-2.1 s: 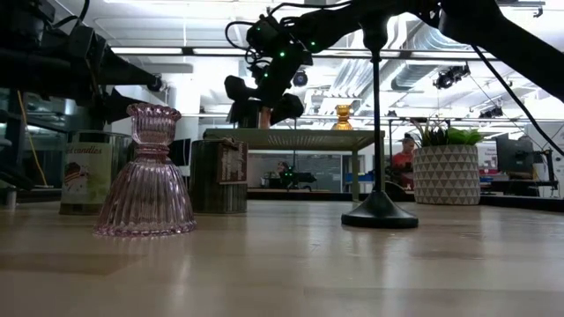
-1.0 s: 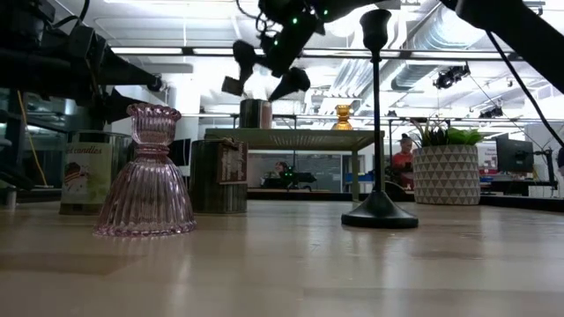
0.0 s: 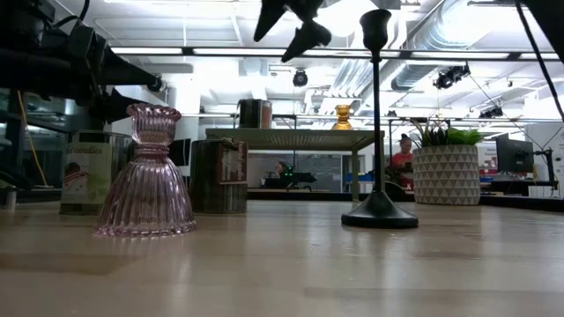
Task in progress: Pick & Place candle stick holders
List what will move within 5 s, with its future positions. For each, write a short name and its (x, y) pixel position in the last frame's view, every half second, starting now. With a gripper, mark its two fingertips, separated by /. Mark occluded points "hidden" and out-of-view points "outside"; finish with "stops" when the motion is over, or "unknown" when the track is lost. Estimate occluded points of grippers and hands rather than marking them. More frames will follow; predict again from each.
robot's left gripper: (155, 109)/(156, 84) (155, 109)/(156, 84) (155, 109)/(156, 84) (155, 109)/(156, 84) (155, 109)/(156, 84) (155, 109)/(156, 84) (155, 108)/(156, 83) (156, 106)/(156, 79) (158, 100)/(146, 67) (153, 96)/(158, 72) (151, 106)/(175, 91)
robot's right gripper: (257, 41)/(282, 61) (294, 39)/(310, 58) (323, 36)/(330, 57) (377, 37)/(372, 67) (434, 40)/(413, 74) (444, 42)/(419, 77) (444, 43)/(419, 77) (439, 42)/(420, 80) (438, 42)/(420, 80) (437, 43)/(420, 80) (421, 48)/(419, 85)

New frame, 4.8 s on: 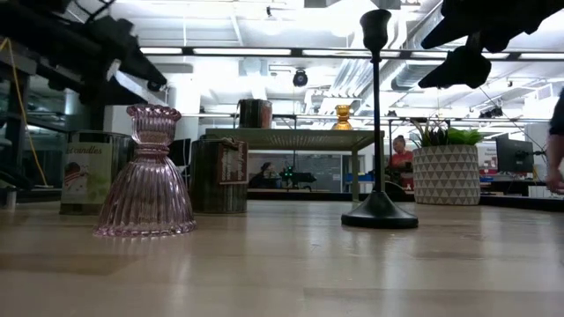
robot's left gripper: (150, 103)/(168, 84) (141, 113)/(173, 105) (117, 129)/(153, 125) (119, 144)/(155, 142) (123, 153)/(158, 155) (122, 154)/(156, 156) (127, 153)/(151, 155) (124, 157)/(149, 158) (125, 157)/(150, 158) (124, 158)/(149, 158) (129, 158)/(145, 158)

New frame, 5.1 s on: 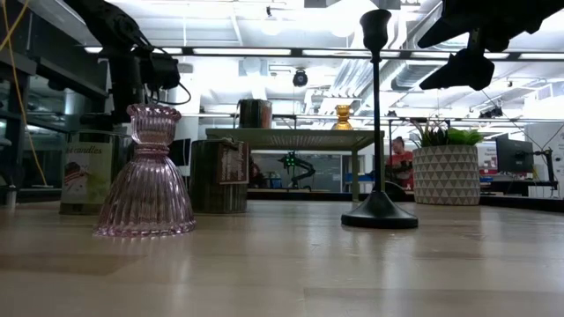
robot's left gripper: (129, 158)/(145, 158) (129, 158)/(145, 158) (129, 158)/(144, 158) (129, 158)/(144, 158) (121, 156)/(149, 158) (126, 163)/(155, 165) (125, 169)/(155, 171) (128, 169)/(148, 171) (129, 170)/(145, 171) (130, 167)/(144, 168) (127, 155)/(141, 155)

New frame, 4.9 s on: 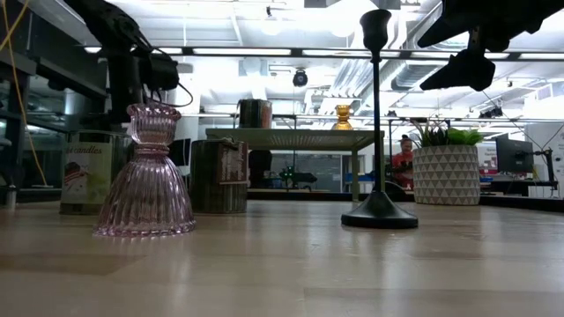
amber glass candlestick holder: hidden (133, 147) (148, 108) (175, 70) (211, 57) (235, 43) stops
robot's left gripper: (127, 158)/(141, 158) (127, 143)/(141, 142) (142, 101)/(154, 98) (170, 67)/(180, 61) (204, 54)/(213, 45) (228, 39)/(236, 28) stops
robot's right gripper: (418, 48)/(420, 87) (418, 48)/(420, 87) (409, 27)/(407, 68) (384, 29)/(388, 65) (330, 8)/(339, 40) (269, 1)/(281, 29) (221, 22)/(238, 47) (212, 27)/(228, 49) (215, 28)/(224, 40) stops

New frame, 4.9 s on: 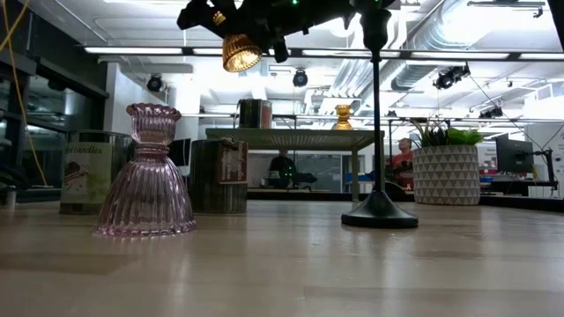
amber glass candlestick holder: (237, 44) (237, 55) (247, 49) (287, 50) (313, 74) (337, 96) (351, 96) (362, 90) (351, 105) (351, 105) (346, 109)
robot's left gripper: (230, 39)/(238, 28) (233, 35)/(245, 17) (217, 18)/(231, 1) (183, 22)/(197, 7) (185, 38)/(198, 23) (185, 49)/(198, 34) (173, 43)/(184, 26) stops
robot's right gripper: (217, 32)/(225, 42) (220, 43)/(225, 50) (232, 39)/(237, 45) (271, 41)/(276, 46) (299, 67)/(307, 71) (325, 91)/(334, 93) (352, 86)/(360, 90) (347, 83)/(351, 85) (337, 98)/(341, 101) (337, 98)/(341, 100) (333, 101)/(337, 104)

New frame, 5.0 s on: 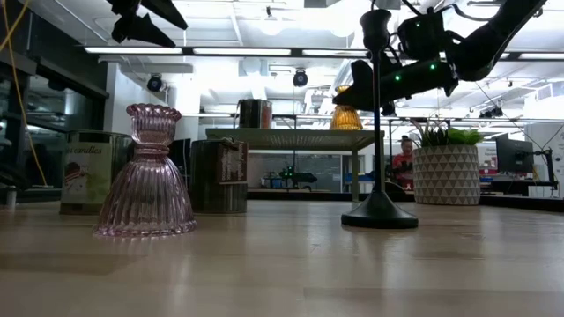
robot's right gripper: (333, 102)/(337, 104) (330, 107)/(335, 110) (331, 110)/(335, 113) (332, 113)/(336, 115) (331, 113)/(336, 116) (331, 113)/(336, 116) (328, 111)/(340, 119) (328, 108)/(341, 116) (335, 98)/(348, 106) stops

